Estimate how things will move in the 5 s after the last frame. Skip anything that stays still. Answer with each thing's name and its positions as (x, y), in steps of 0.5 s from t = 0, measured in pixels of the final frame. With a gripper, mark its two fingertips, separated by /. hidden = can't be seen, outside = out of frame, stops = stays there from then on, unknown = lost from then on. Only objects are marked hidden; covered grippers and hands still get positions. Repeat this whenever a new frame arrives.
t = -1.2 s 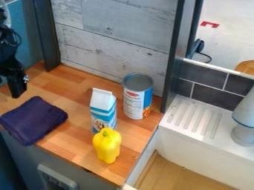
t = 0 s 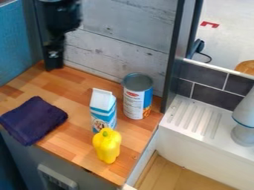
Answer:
blue and white milk carton: (104, 112) (104, 112) (104, 112) (104, 112) (103, 112) (102, 112) (94, 102) (79, 76) (67, 66) (66, 72) (66, 78)
black robot gripper: (54, 69)/(58, 60) (87, 74)/(91, 61) (102, 89)/(108, 72) (105, 102)/(112, 84) (103, 109)/(109, 92) (102, 114)/(107, 98) (94, 102)/(98, 88) (79, 75)/(80, 63) (68, 65)/(68, 54) (68, 71)/(68, 60) (69, 77)/(67, 66)

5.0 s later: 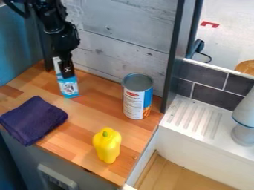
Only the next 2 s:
black robot gripper: (69, 77)/(67, 66) (60, 75)/(61, 64) (45, 62)/(49, 54) (39, 54)/(43, 48) (39, 54)/(45, 50)

